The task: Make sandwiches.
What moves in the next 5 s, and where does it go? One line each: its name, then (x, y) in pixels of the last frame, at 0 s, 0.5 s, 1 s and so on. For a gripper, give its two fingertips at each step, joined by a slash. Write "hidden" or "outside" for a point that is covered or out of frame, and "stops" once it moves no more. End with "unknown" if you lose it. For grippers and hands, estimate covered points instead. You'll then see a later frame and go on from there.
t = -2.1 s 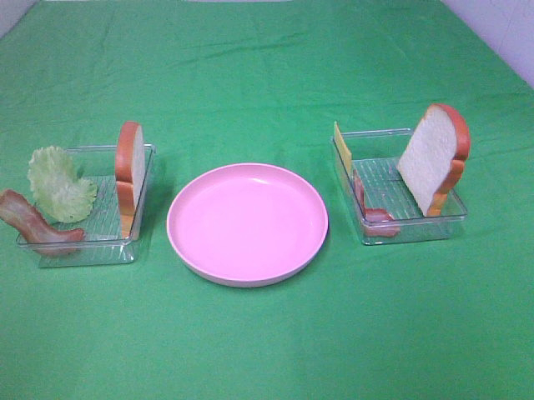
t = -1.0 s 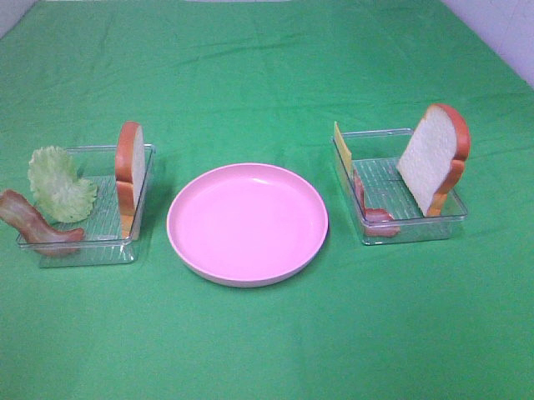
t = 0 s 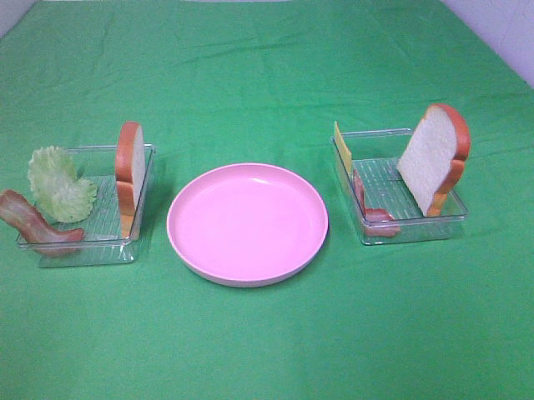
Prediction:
bread slice: (130, 178) (130, 178) (130, 178) (130, 178) (130, 178) (131, 179) (131, 179) (134, 131) (168, 105) (226, 177) (255, 202)
left gripper: outside outside outside outside (74, 132)/(133, 134) (94, 142)/(138, 145) (114, 152)/(142, 157) (115, 104)/(139, 106) (134, 80)/(159, 76) (187, 158)/(212, 151) (219, 185)/(244, 179)

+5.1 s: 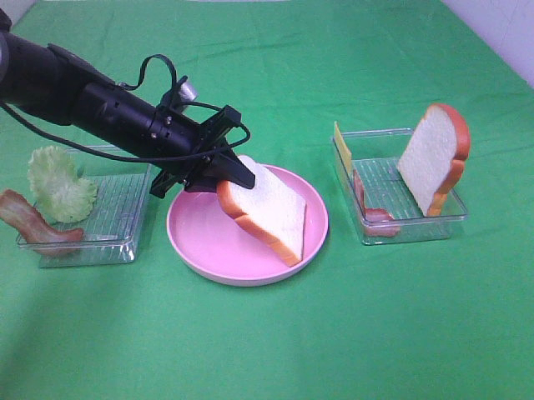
bread slice: (263, 209) (257, 214) (249, 222) (246, 227) stops
green lettuce leaf: (61, 185) (61, 185) (61, 185) (61, 185) (61, 185) (61, 185) (62, 185) (72, 179) (91, 164) (147, 139) (250, 153)
left gripper: (228, 192)/(253, 186) (216, 197)/(252, 185) (165, 177)/(214, 170) (75, 139)/(139, 143) (25, 144)/(77, 148) (7, 158)/(57, 162) (25, 164)/(67, 169) (48, 153)/(72, 159) (74, 139)/(87, 142) (130, 115)/(138, 116) (237, 128)/(243, 128)

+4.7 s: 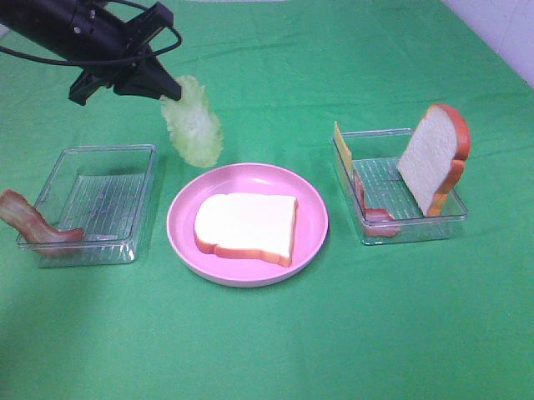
green lettuce leaf: (193, 122) (292, 179) (267, 210) (260, 217) stops
bacon strip: (37, 226) (37, 226) (37, 226) (37, 226) (37, 226) (37, 226) (37, 226) (37, 226) (38, 227) (53, 220) (193, 118)
left gripper: (173, 98)/(179, 98) (282, 152)/(289, 152) (245, 185)/(253, 187) (208, 179)/(249, 176) (122, 144)/(178, 142) (39, 138)/(83, 138) (0, 175)/(27, 176) (3, 208)/(24, 210) (8, 210)/(25, 215) (34, 198)/(43, 201) (176, 100)/(184, 100)

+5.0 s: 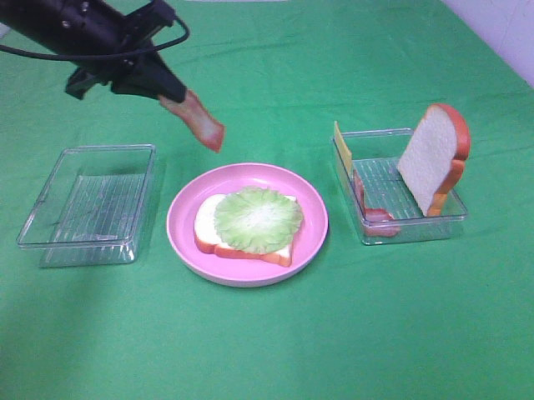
bacon strip: (193, 118) (296, 171) (263, 203) (249, 209) stops
left gripper: (176, 100)/(184, 100) (283, 153)/(290, 153) (232, 188)/(246, 187) (196, 184)/(250, 170) (102, 129)/(173, 123) (0, 125)/(77, 118) outside outside outside outside outside

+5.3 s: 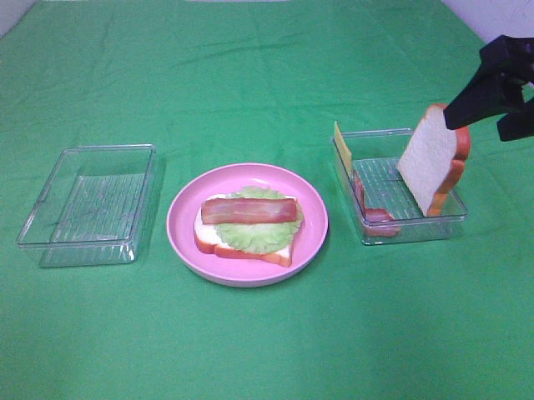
bacon strip: (370, 210) (370, 210) (371, 210) (370, 206) (362, 174) (298, 130) (219, 148) (203, 190) (225, 210) (236, 218) (236, 218)
right gripper: (447, 125)/(501, 137) (363, 142)/(413, 147) (335, 179)/(377, 184) (351, 190)/(364, 188) (361, 155)/(368, 155) (301, 107)/(307, 109) (221, 121)/(226, 125) (217, 175)/(224, 176) (253, 204)/(264, 203) (253, 210)/(299, 214) (287, 145)/(338, 141)

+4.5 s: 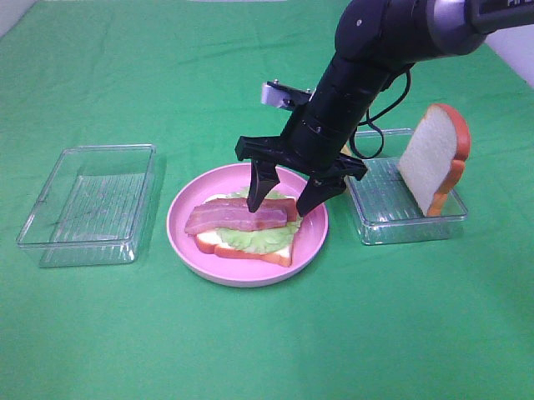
yellow cheese slice: (343, 155) (343, 155) (343, 155) (343, 155) (343, 155) (344, 150) (296, 163) (237, 181) (222, 200) (234, 212) (238, 216)
right gripper: (253, 211)/(301, 215) (290, 141)/(340, 135) (317, 115)/(368, 113) (320, 130)/(363, 129) (324, 149)/(352, 148) (335, 145)/(345, 144) (292, 154)/(298, 153) (235, 167)/(241, 167) (227, 185)/(234, 185) (246, 189)/(271, 188) (288, 135)/(335, 131)

